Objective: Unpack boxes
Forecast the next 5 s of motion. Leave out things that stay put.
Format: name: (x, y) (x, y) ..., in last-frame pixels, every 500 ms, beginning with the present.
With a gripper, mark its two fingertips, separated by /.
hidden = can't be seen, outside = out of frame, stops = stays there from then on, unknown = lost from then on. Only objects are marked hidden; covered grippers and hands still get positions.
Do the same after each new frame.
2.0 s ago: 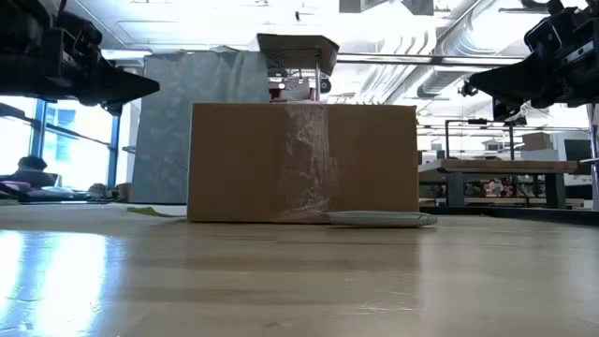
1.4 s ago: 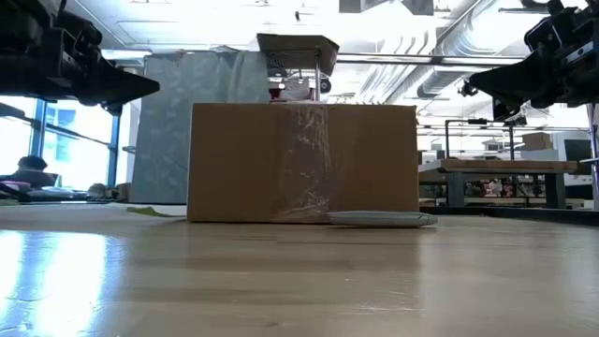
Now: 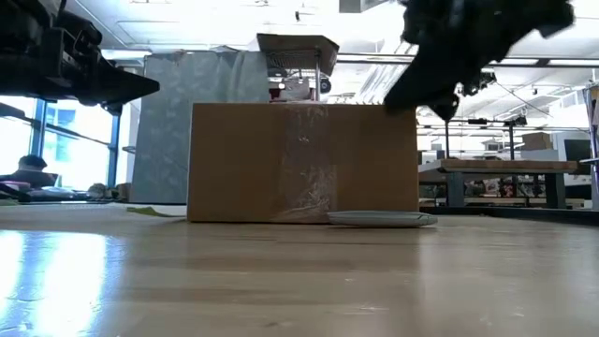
silver utility knife: (382, 219) (384, 219) (387, 218) (387, 218) (387, 218) (406, 225) (429, 233) (436, 236) (435, 236) (422, 234) (385, 205)
robot's left gripper: (156, 81)/(156, 81) (156, 80)/(156, 80) (156, 80)/(156, 80) (156, 80)/(156, 80) (155, 79)/(155, 79) (155, 80)/(155, 80) (156, 80)/(156, 80) (157, 82)/(157, 82) (157, 82)/(157, 82) (158, 81)/(158, 80) (153, 42)/(153, 42)
robot's right gripper: (382, 107)/(382, 112) (341, 199)/(346, 198) (405, 202)/(407, 201) (426, 161)/(429, 163) (385, 203)/(389, 203) (392, 209)/(394, 209) (466, 125)/(457, 132) (471, 155)/(457, 158) (480, 207)/(449, 205) (468, 267)/(435, 253) (421, 238)/(407, 224)

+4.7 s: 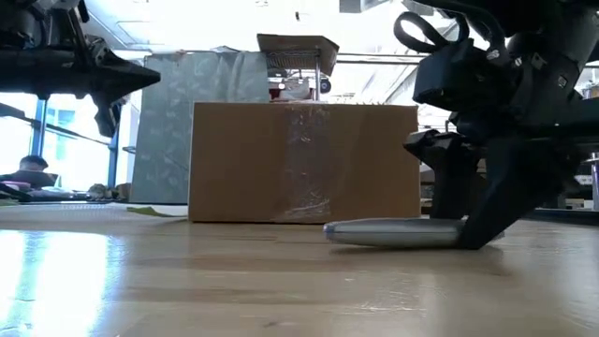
silver utility knife: (414, 233) (359, 151) (326, 65) (325, 39) (309, 30) (295, 19) (300, 31) (311, 58) (323, 62) (335, 37) (337, 35)
robot's left gripper: (157, 71)/(157, 71) (155, 32)/(155, 32) outside (296, 25)/outside (309, 59)/outside (312, 26)/outside (306, 33)/(295, 3) (334, 83)/(331, 62) (348, 60)/(352, 43) (359, 52)/(364, 35) (360, 44)/(366, 25)
robot's right gripper: (461, 270)/(438, 260) (380, 163)/(372, 147) (347, 70)/(337, 48) (357, 34)/(347, 8) (335, 42)/(324, 17) (322, 26)/outside (325, 31)/(316, 6) (344, 33)/outside outside outside (336, 8)/(336, 8)

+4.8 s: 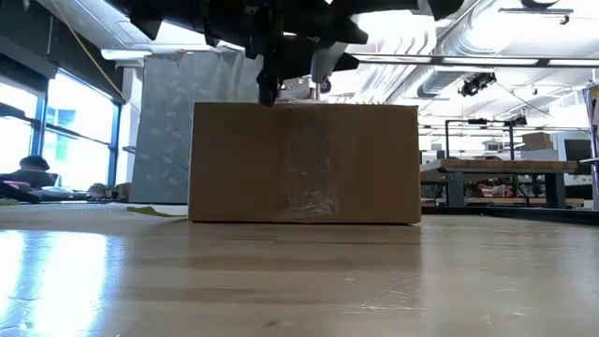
silver utility knife: (335, 36) (340, 32) (339, 32) (316, 16) (294, 2) (289, 1) (297, 21) (304, 36) (307, 39) (305, 33) (304, 28)
robot's left gripper: (359, 50)/(365, 32) (360, 38)/(366, 19) (357, 42)/(363, 26) (328, 33)/(335, 21) outside outside (318, 29)/outside (320, 37)/(327, 15) (319, 35)/(323, 24) (310, 53)/(314, 38) (315, 26)/(318, 7)
robot's right gripper: (330, 8)/(330, 8) (341, 8)/(341, 8) (345, 8)/(345, 8) outside outside/(374, 6) outside outside outside outside outside/(329, 3) outside/(300, 21)

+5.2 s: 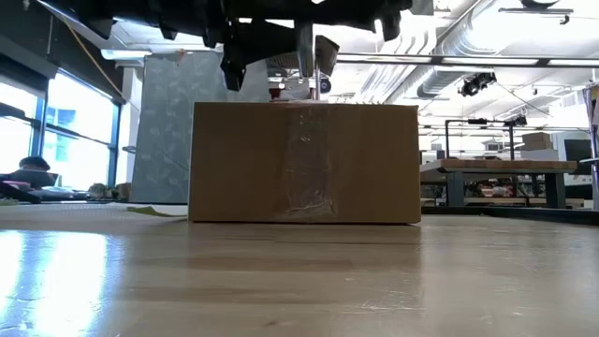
silver utility knife: (304, 26) (301, 43) (297, 52) (294, 55) (293, 54) (292, 53) (295, 54) (298, 54) (290, 49) (277, 38) (286, 50)
robot's left gripper: (315, 24)/(317, 4) (309, 48)/(311, 29) (307, 55)/(309, 38) (301, 66)/(303, 50) (302, 65)/(305, 50) (303, 63)/(305, 47) (303, 64)/(305, 48) (303, 65)/(306, 49) (298, 57)/(301, 43) (283, 42)/(288, 31) (292, 68)/(299, 60)
robot's right gripper: outside/(301, 18) (297, 17)/(306, 27) (297, 16)/(306, 27) (310, 13)/(321, 22) outside (282, 8)/(300, 32) (289, 23)/(307, 39) (295, 24)/(314, 39) outside outside (281, 12)/(298, 26)

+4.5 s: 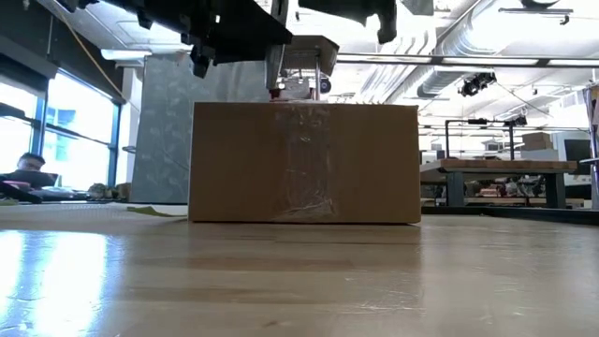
silver utility knife: (277, 38) (286, 50) (296, 61) (297, 61) (299, 57) (297, 49) (296, 46) (297, 48) (287, 39) (279, 17) hidden
robot's left gripper: (283, 42)/(288, 31) (292, 68)/(299, 60) (300, 72)/(305, 66) (298, 54)/(305, 50) (272, 42)/(282, 27) (296, 21)/outside (306, 18)/(306, 9) (313, 17)/(313, 8) (300, 12)/(300, 8) outside outside
robot's right gripper: outside (281, 12)/(298, 26) (292, 39)/(308, 63) (289, 37)/(304, 55) (296, 53)/(299, 57) (284, 32)/(285, 36) (285, 36)/(286, 40) (286, 39)/(286, 42) (286, 42)/(288, 48) (308, 39)/(312, 60) outside/(278, 11)

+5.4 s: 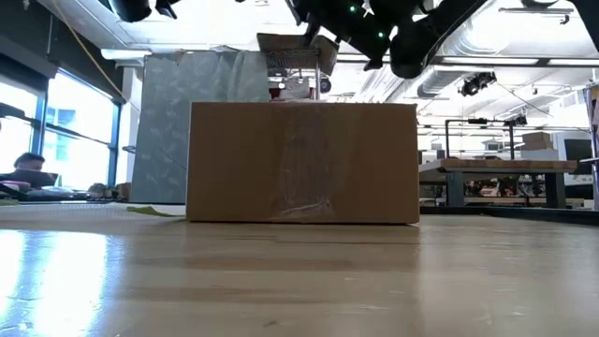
silver utility knife: hidden (293, 17) (299, 66) (295, 70) (292, 74) (291, 78) (290, 82) (293, 54) (297, 42) (307, 62) (310, 61)
robot's left gripper: outside outside (269, 36)/(273, 28) (281, 74)/(285, 70) (283, 67)/(286, 64) (283, 70)/(284, 68) (281, 76)/(283, 74) (287, 38)/(288, 34) (290, 32)/(291, 28) (258, 54)/(261, 47) (251, 60)/(256, 53)
robot's right gripper: outside (282, 10)/(282, 15) (306, 70)/(306, 73) (299, 76)/(299, 78) (301, 78)/(301, 80) (301, 78)/(301, 80) (330, 104)/(331, 109) (306, 27)/(307, 43) (297, 20)/(297, 24) (302, 52)/(303, 55) (305, 43)/(305, 46)

